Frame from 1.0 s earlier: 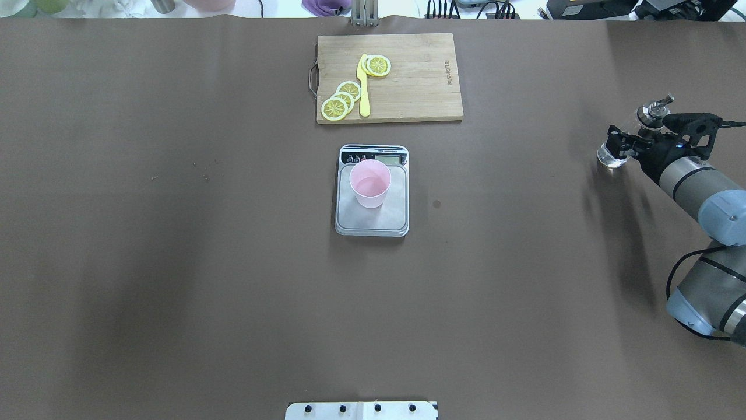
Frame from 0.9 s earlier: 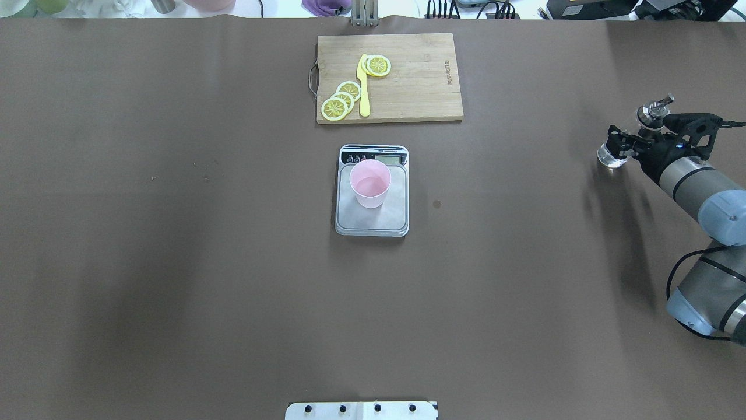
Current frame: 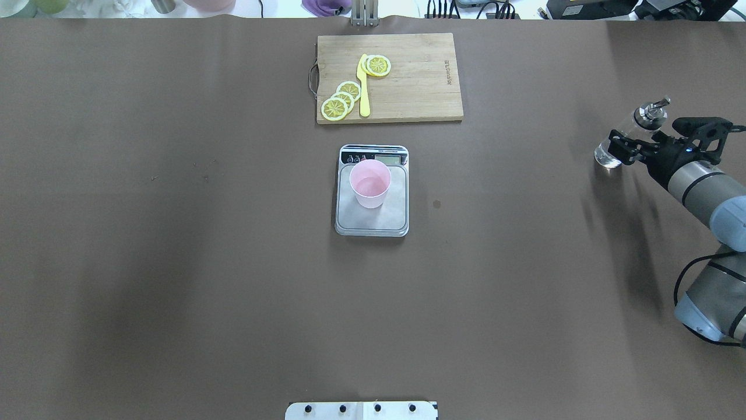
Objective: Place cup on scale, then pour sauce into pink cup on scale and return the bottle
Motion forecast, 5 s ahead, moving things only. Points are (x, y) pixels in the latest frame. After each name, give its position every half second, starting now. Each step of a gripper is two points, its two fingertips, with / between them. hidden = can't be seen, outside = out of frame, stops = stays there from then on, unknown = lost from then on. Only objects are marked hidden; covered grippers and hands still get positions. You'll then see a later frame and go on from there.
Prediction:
robot's right gripper: (610, 133)/(650, 132) (621, 142)/(660, 142) (643, 157)/(683, 156) (659, 154)/(701, 153) (699, 118)/(741, 118) (731, 79)/outside outside outside outside outside outside

